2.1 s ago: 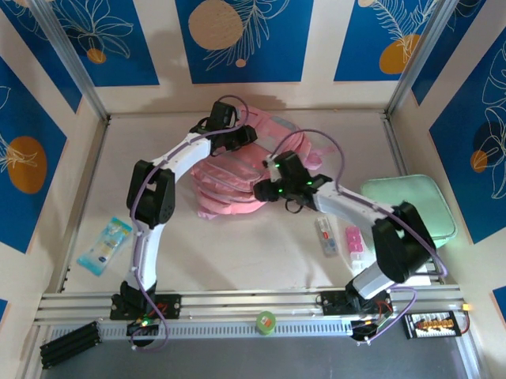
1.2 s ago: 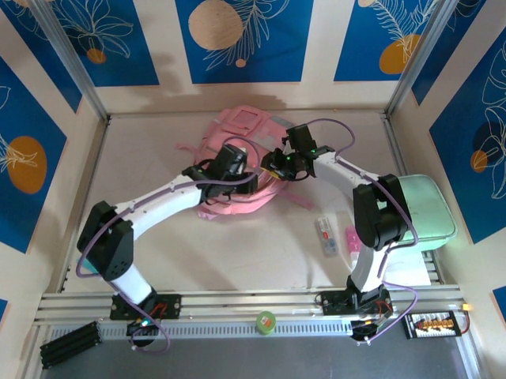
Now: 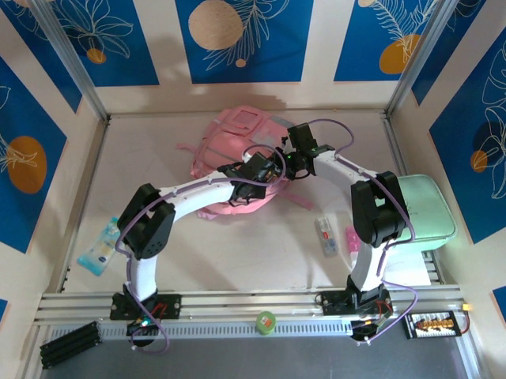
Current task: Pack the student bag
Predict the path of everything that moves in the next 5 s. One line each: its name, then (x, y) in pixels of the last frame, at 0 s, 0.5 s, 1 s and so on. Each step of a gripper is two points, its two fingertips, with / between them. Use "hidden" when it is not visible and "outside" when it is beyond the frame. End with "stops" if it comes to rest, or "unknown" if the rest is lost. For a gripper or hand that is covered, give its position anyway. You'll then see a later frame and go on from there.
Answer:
pink backpack: (244, 159) (245, 159) (251, 166) (263, 176) (262, 176) (262, 176) (262, 176) (263, 174) (258, 174) (249, 176) (247, 176)
robot's left gripper: (253, 188)/(253, 188) (233, 185)/(234, 185) (242, 190)/(243, 190) (277, 196)/(277, 196) (278, 197)/(279, 197) (274, 198)/(275, 199) (239, 200)/(240, 201) (227, 189)/(227, 189) (220, 185)/(221, 185) (194, 182)/(215, 189) (183, 158)/(212, 163)
robot's right gripper: (266, 169)/(266, 169) (268, 168)/(269, 168) (277, 164)/(282, 167) (298, 173)/(306, 182) (292, 178)/(297, 186) (292, 181)/(293, 182) (294, 179)/(294, 180) (295, 177)/(295, 177) (291, 174)/(291, 174) (291, 168)/(309, 179) (316, 224)/(340, 237)

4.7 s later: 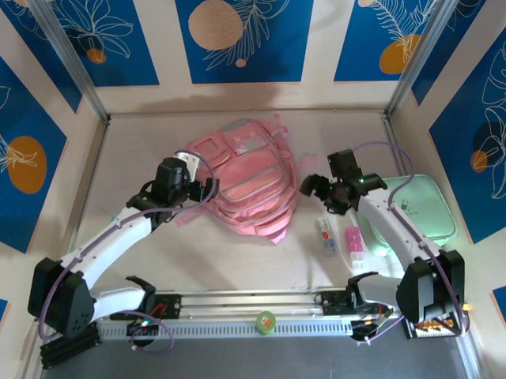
small clear stationery case: (327, 236) (327, 236) (321, 233) (321, 231) (321, 226) (321, 221) (322, 218) (322, 216) (318, 208) (293, 181) (273, 172)
robot's left gripper: (185, 173)/(213, 180) (186, 156)/(214, 161) (191, 157)/(219, 162) (202, 156)/(228, 162) (233, 163)/(255, 178) (253, 181)/(264, 196) (252, 180)/(260, 189) (258, 187)/(259, 188) (260, 177)/(261, 177) (266, 159)/(267, 159) (266, 154)/(267, 154)
robot's right gripper: (307, 191)/(330, 203) (316, 231)/(339, 243) (312, 237)/(329, 243) (317, 234)/(328, 239) (317, 224)/(326, 230) (318, 217)/(327, 223) (318, 215)/(327, 221) (318, 212)/(327, 219) (314, 205)/(322, 212) (288, 176)/(295, 183) (270, 165)/(279, 176)

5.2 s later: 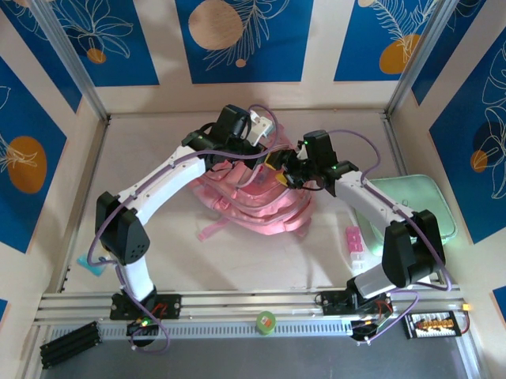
pink backpack: (253, 177) (253, 177) (251, 174) (253, 177) (254, 177) (254, 177) (257, 176) (260, 175) (262, 173) (265, 167) (264, 166)
robot's left gripper: (267, 154)/(267, 154) (266, 153)/(267, 153) (264, 150)/(264, 151) (270, 152)/(281, 157) (214, 166)/(230, 161) (217, 185)/(227, 179) (226, 187)/(233, 183) (233, 190)/(241, 186) (242, 188)/(244, 187) (249, 177)/(250, 177) (250, 173)/(251, 173)
robot's right gripper: (268, 163)/(277, 175) (267, 175)/(270, 178) (260, 166)/(263, 169) (300, 166)/(311, 178) (292, 175)/(309, 187) (280, 185)/(297, 193) (281, 186)/(288, 189) (281, 189)/(287, 191) (283, 187)/(288, 189) (285, 167)/(297, 171) (264, 188)/(275, 192)

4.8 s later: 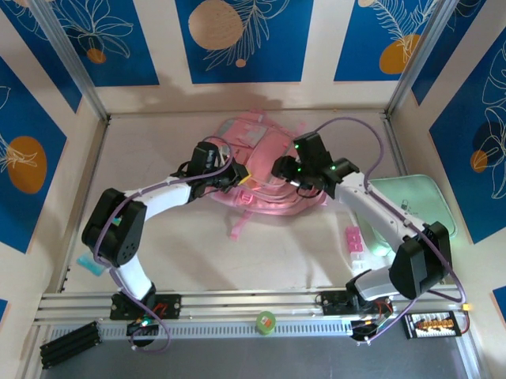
pink backpack: (264, 166) (264, 166) (264, 165) (263, 164) (262, 165) (261, 165) (261, 165) (258, 166) (252, 168) (247, 170) (246, 171)
robot's left gripper: (250, 175)/(250, 175) (251, 171)/(252, 171) (252, 170)/(253, 169) (252, 169)/(253, 169) (250, 170)/(250, 169) (248, 171)/(248, 171) (247, 172)/(247, 172) (242, 175)/(242, 175) (204, 168)/(219, 160) (200, 178)/(212, 166) (213, 174)/(219, 166)
robot's right gripper: (278, 170)/(291, 176) (260, 192)/(270, 195) (258, 184)/(267, 188) (260, 181)/(266, 183) (270, 186)/(270, 186) (272, 191)/(278, 191) (275, 191)/(275, 191) (283, 190)/(284, 190) (245, 195)/(245, 195) (231, 191)/(231, 191) (229, 191)/(229, 191)

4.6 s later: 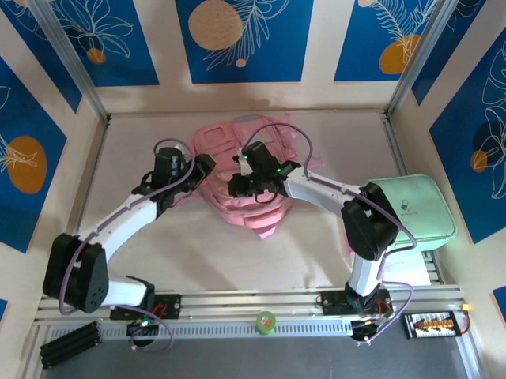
pink backpack: (246, 171) (246, 171) (246, 171) (247, 171) (246, 170) (236, 169) (229, 167) (228, 169) (226, 171) (227, 172) (232, 171)
robot's left gripper: (204, 174)/(214, 163) (213, 174)/(219, 166) (215, 176)/(219, 171) (218, 173)/(219, 171) (216, 171)/(217, 170) (189, 175)/(199, 166) (193, 179)/(201, 170) (197, 176)/(200, 173) (197, 178)/(197, 177) (200, 177)/(200, 177) (207, 175)/(216, 169)
robot's right gripper: (230, 191)/(230, 191) (229, 191)/(229, 191) (229, 191)/(229, 191) (252, 189)/(252, 189) (265, 186)/(265, 186) (227, 182)/(227, 182) (214, 187)/(214, 187) (215, 193)/(215, 193) (241, 193)/(241, 193) (251, 181)/(251, 181) (258, 171)/(263, 171)

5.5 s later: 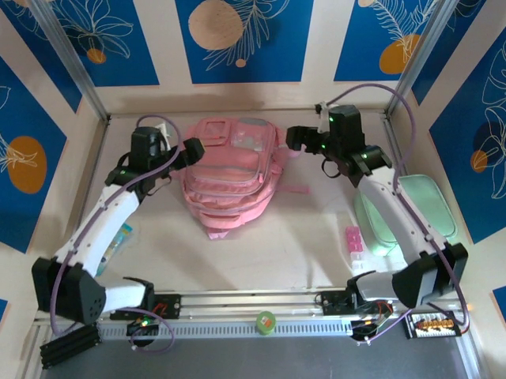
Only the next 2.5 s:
robot's left gripper: (174, 157)/(198, 147) (120, 196)/(149, 184) (131, 194)/(160, 190) (143, 186)/(170, 185) (143, 182)/(170, 180) (147, 180)/(175, 180)
robot's right gripper: (292, 134)/(319, 134) (329, 163)/(358, 170) (318, 177)/(346, 176) stops

